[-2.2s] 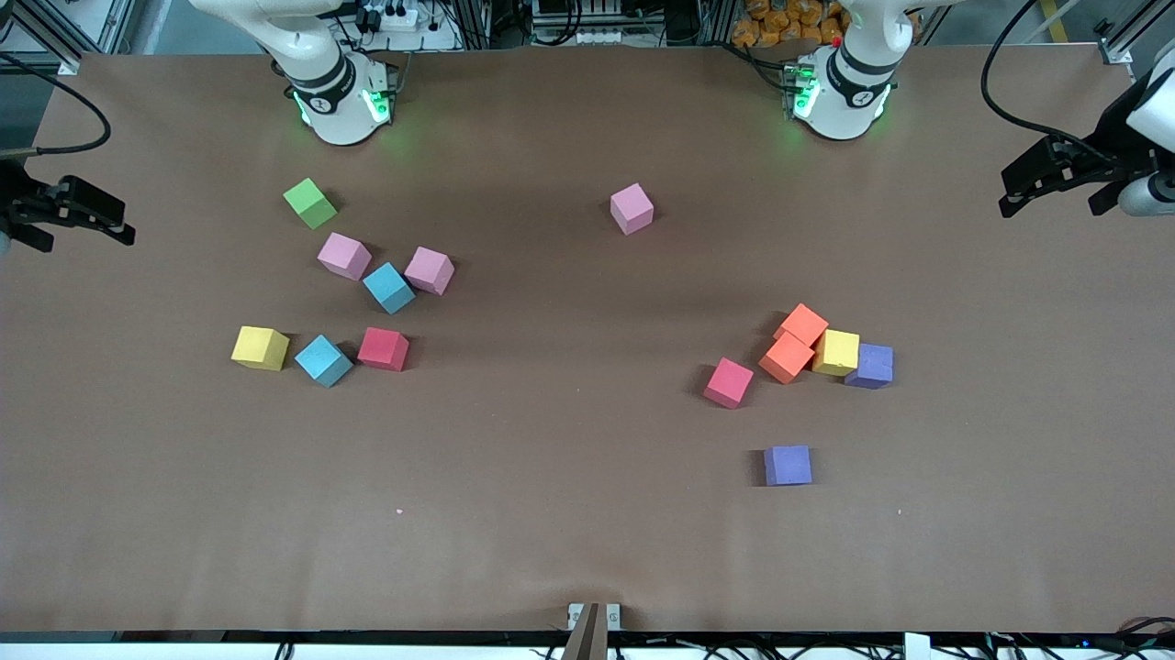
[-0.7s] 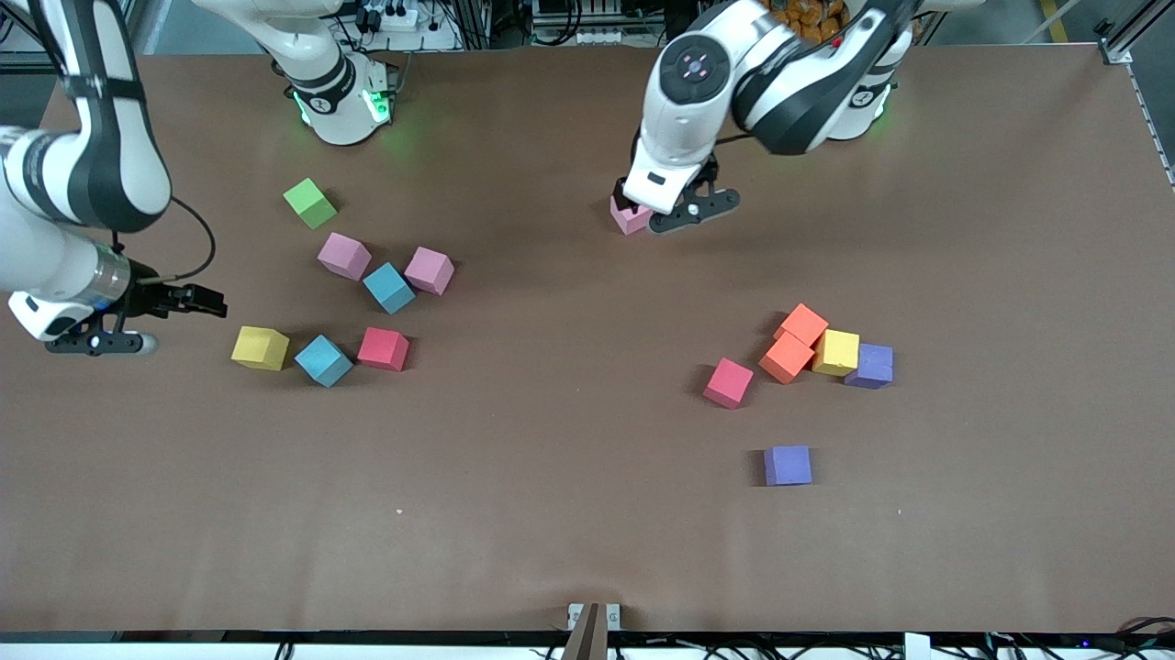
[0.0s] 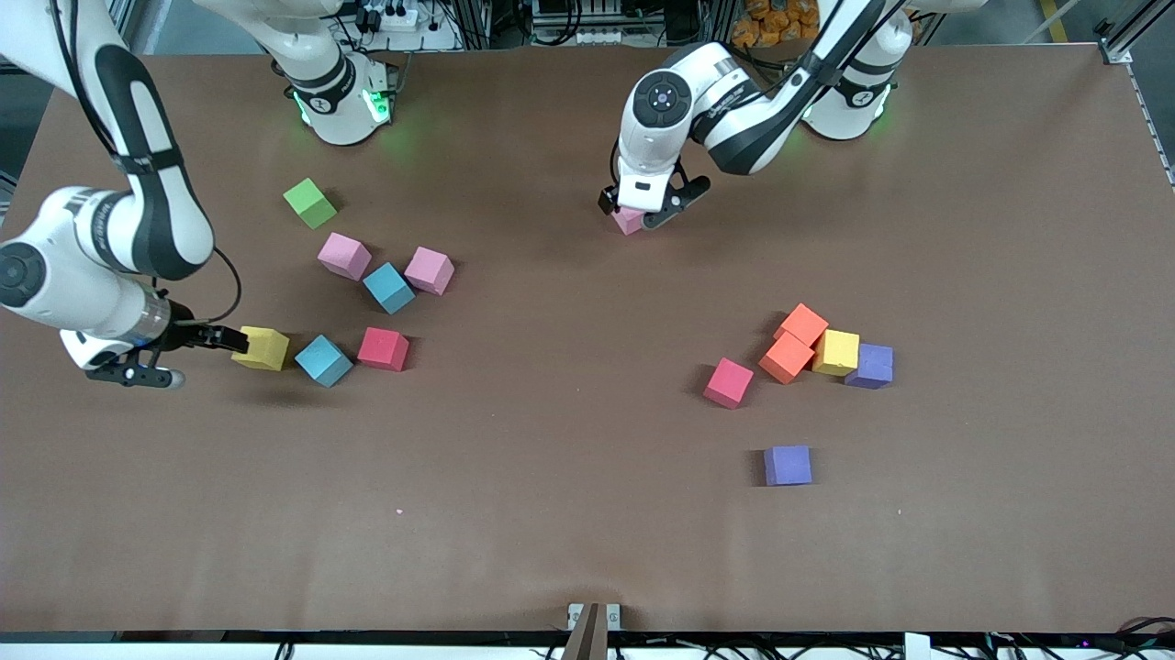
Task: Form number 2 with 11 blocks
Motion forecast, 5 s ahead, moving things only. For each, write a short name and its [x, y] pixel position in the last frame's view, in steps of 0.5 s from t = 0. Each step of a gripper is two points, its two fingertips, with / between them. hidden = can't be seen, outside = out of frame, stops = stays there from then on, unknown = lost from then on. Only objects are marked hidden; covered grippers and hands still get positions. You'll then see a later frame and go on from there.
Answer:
pink cube: [632, 207] [632, 207] [632, 208] [632, 212] [624, 214] [606, 212] [595, 209] stops
yellow cube: [261, 348] [261, 348] [261, 348] [261, 348] [252, 340] [235, 327] [240, 325] [253, 325] [270, 326] [307, 323] [362, 315]
robot's left gripper: [615, 208]/[654, 181] [611, 207]/[648, 183] [606, 205]/[642, 181] [615, 219]/[650, 194] [611, 218]/[632, 203] [588, 214]/[614, 209] [572, 207]/[598, 208] [579, 205]/[614, 204] [563, 220]/[612, 210] [659, 317]/[708, 294] [702, 382]/[741, 349]
robot's right gripper: [195, 342]/[243, 348] [228, 350]/[272, 358] [240, 347]/[282, 356] [244, 346]/[284, 353] [253, 338]/[278, 344] [225, 321]/[252, 326] [236, 322]/[262, 327] [249, 322]/[276, 328] [264, 322]/[291, 328] [298, 319]/[325, 327] [355, 309]/[385, 312]

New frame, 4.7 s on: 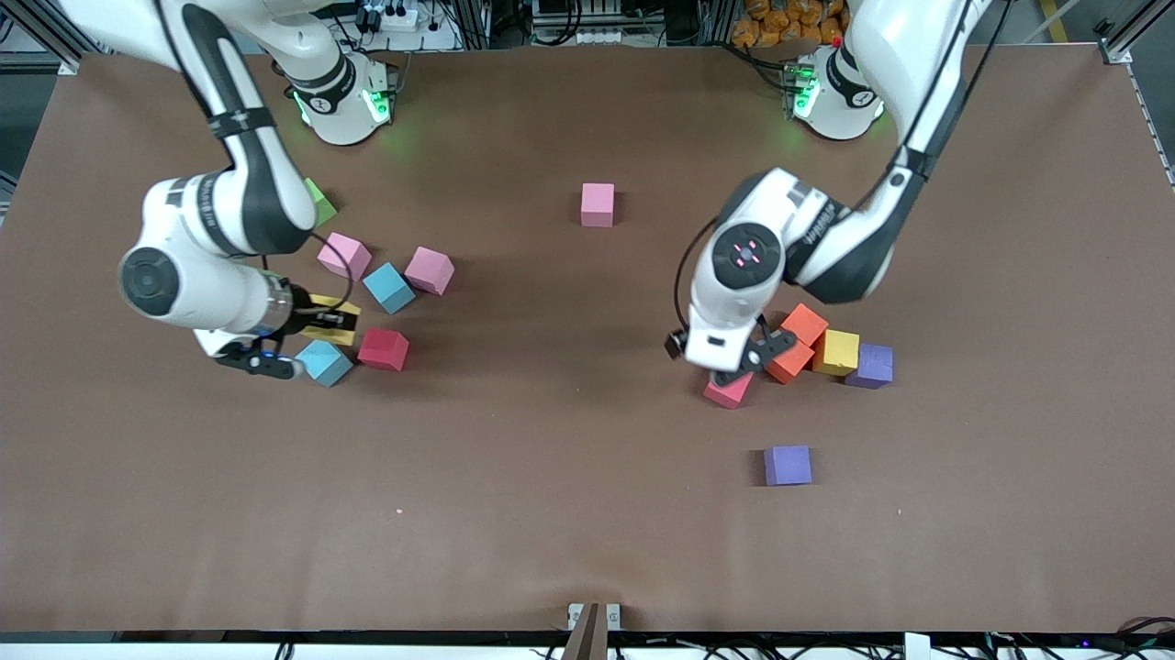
yellow cube: [330, 321] [378, 311] [408, 292] [483, 235] [528, 196] [537, 204] [548, 212] [554, 209] [558, 207] stops
red cube: [729, 383] [729, 383] [729, 383] [729, 383] [729, 383] [729, 386] [727, 398] [725, 405] [726, 409] [727, 413] [735, 416]
robot's left gripper: [683, 348]/[729, 320] [708, 396]/[744, 361] [708, 406]/[739, 367] [712, 405]/[738, 365] [712, 403]/[738, 363] [711, 398]/[730, 371] [713, 406]/[731, 381] [709, 415]/[727, 390] [712, 419]/[730, 392] stops
robot's right gripper: [321, 316]/[349, 323] [370, 305]/[400, 304] [393, 298]/[418, 281] [470, 251]/[486, 226] [523, 209]/[528, 183] [531, 219]/[535, 195] [544, 227]/[546, 204] [551, 224]/[553, 201] [554, 220]/[556, 197] stops

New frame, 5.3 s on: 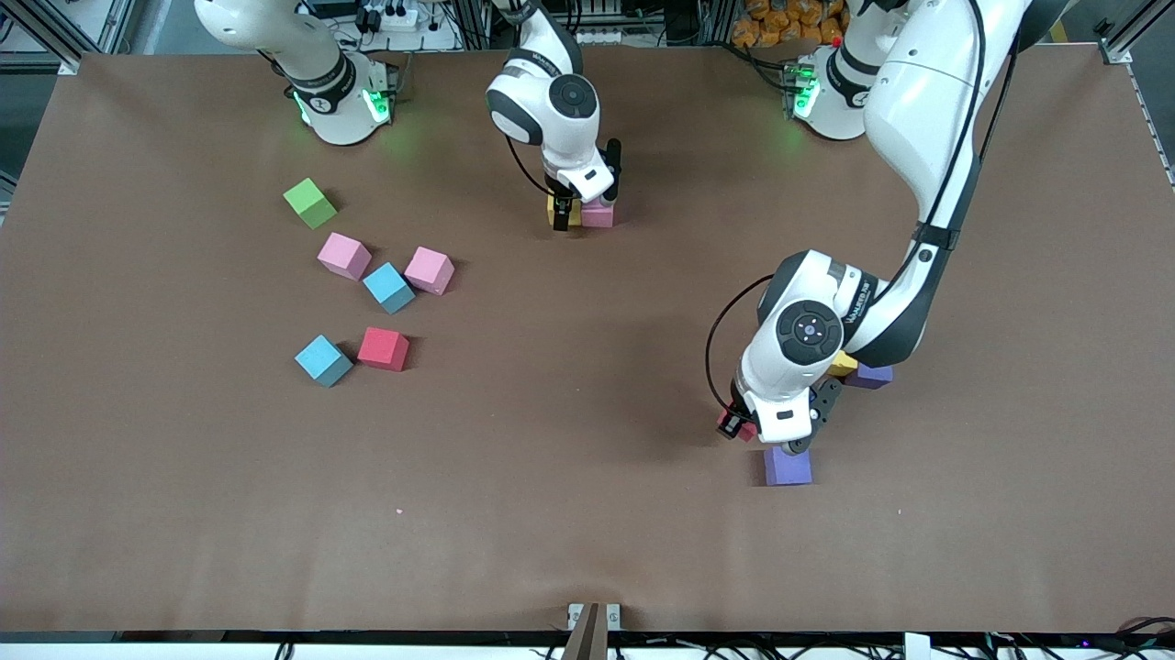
red cube: [740, 418] [745, 408] [751, 396] hidden hidden hidden [645, 228] [638, 216] [635, 211] stops
robot's left gripper: [728, 426]/[745, 399] [733, 421]/[752, 395] [710, 383]/[735, 360] [679, 337]/[701, 313] [654, 279]/[667, 251] [654, 257]/[657, 229] [635, 241]/[635, 213] [628, 230]/[629, 203] [628, 226]/[629, 199] stops
robot's right gripper: [560, 226]/[563, 188] [556, 215]/[560, 175] [525, 234]/[537, 192] [445, 280]/[468, 238] [427, 286]/[448, 244] [416, 290]/[437, 250] [417, 290]/[438, 251] [417, 289]/[438, 251] [423, 285]/[437, 259] [424, 285]/[439, 260] [434, 282]/[451, 259]

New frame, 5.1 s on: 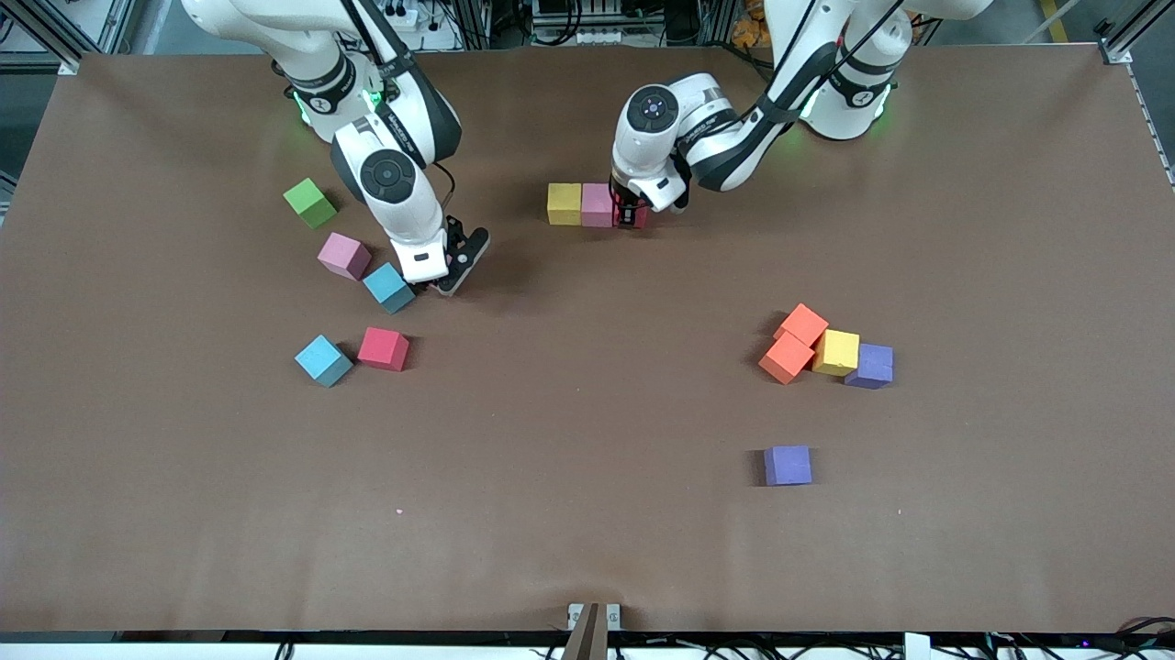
pink cube: [444, 273] [444, 273] [444, 273] [444, 273] [475, 268] [508, 263] [542, 261] [578, 262] [599, 252] [619, 242] [626, 237]
robot's left gripper: [622, 222]/[624, 195] [622, 222]/[624, 195] [620, 224]/[621, 198] [622, 229]/[624, 191] [627, 245]/[627, 201] [637, 264]/[642, 216] [682, 309]/[715, 270] [707, 334]/[759, 322] [733, 390]/[787, 386] [747, 421]/[800, 415] [767, 438]/[819, 435]
robot's right gripper: [434, 282]/[451, 259] [434, 282]/[451, 259] [434, 282]/[451, 259] [434, 282]/[451, 259] [442, 280]/[461, 258] [480, 266]/[503, 248] [527, 265]/[555, 256] [567, 266]/[595, 265] [602, 250]/[630, 251] [610, 238]/[638, 238] [614, 238]/[642, 238]

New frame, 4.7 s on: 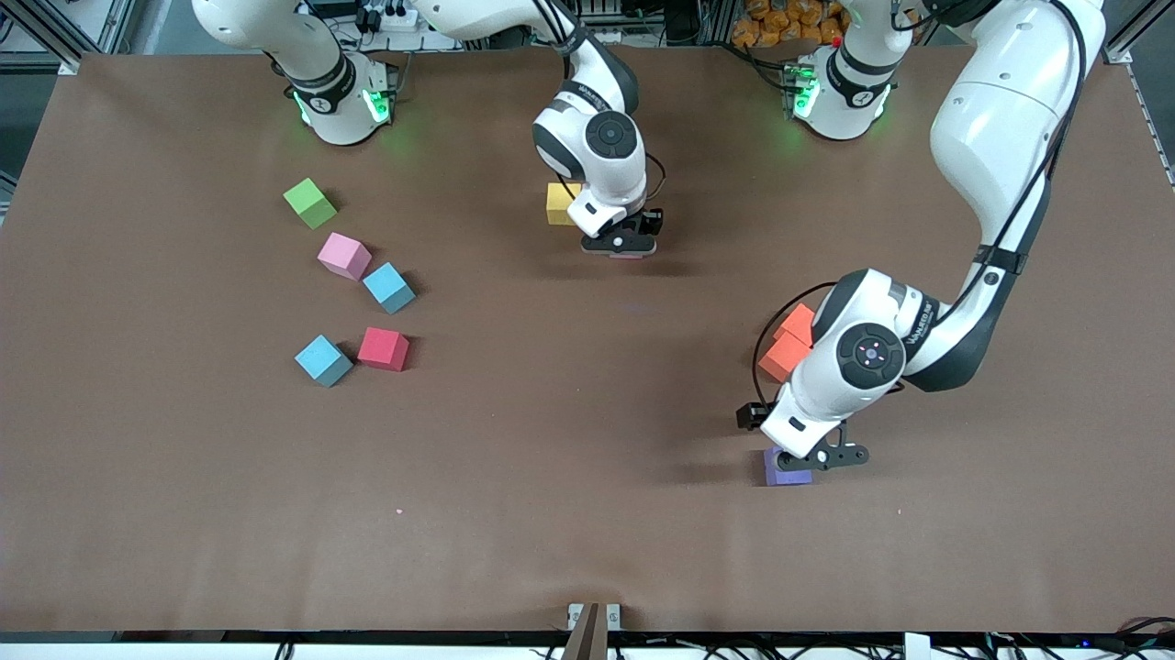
purple cube: [788, 466] [788, 466] [788, 466] [782, 460] [742, 419] [702, 379] [674, 340] [651, 302] [635, 277] [631, 274] [628, 270]
robot's left gripper: [752, 426]/[804, 421] [771, 445]/[823, 443] [771, 459]/[822, 455] [770, 464]/[816, 461] [765, 462]/[793, 457] [690, 394]/[717, 387] [638, 311]/[663, 301] [624, 284]/[648, 275] [617, 275]/[641, 267] [613, 271]/[639, 267] [611, 267]/[636, 263]
robot's right gripper: [612, 238]/[640, 238] [613, 237]/[641, 238] [611, 234]/[641, 235] [606, 227]/[650, 228] [574, 246]/[622, 253] [463, 309]/[513, 316] [400, 307]/[448, 296] [382, 289]/[424, 264] [363, 297]/[401, 268] stops

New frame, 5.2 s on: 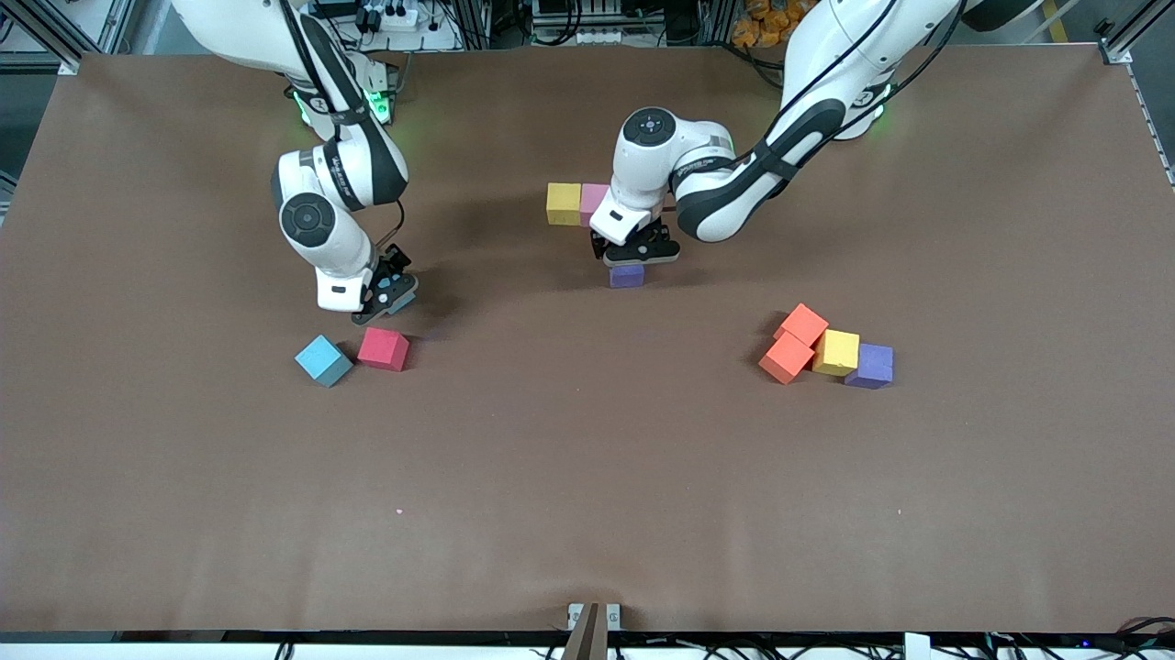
light blue cube: [387, 288] [387, 293] [414, 289] [442, 285] [479, 281] [534, 276] [569, 270] [581, 264] [587, 262] stops
robot's left gripper: [612, 265]/[637, 262] [611, 263]/[637, 262] [609, 261]/[640, 259] [607, 280]/[653, 275] [655, 329]/[701, 319] [720, 364]/[770, 360] [771, 375]/[821, 387] [777, 357]/[824, 378] [774, 353]/[817, 381] [762, 349]/[803, 378] [762, 348]/[803, 377]
robot's right gripper: [363, 302]/[398, 276] [370, 300]/[393, 282] [373, 298]/[396, 280] [406, 297]/[427, 277] [470, 283]/[486, 259] [541, 282]/[550, 257] [567, 280]/[571, 255] [575, 277]/[578, 252] [580, 274]/[584, 249] stops

